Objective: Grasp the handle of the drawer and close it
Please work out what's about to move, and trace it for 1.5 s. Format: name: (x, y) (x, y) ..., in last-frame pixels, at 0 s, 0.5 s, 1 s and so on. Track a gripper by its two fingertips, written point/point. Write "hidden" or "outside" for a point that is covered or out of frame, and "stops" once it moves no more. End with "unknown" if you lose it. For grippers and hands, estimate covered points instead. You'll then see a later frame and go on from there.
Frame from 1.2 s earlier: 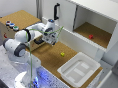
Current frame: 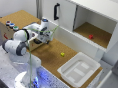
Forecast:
wooden drawer with black handle: (32, 38) (29, 36) (27, 35) (24, 32)
gripper: (46, 39)/(45, 39) (42, 38)/(42, 38) (38, 36)/(38, 36) (35, 34)/(34, 34)

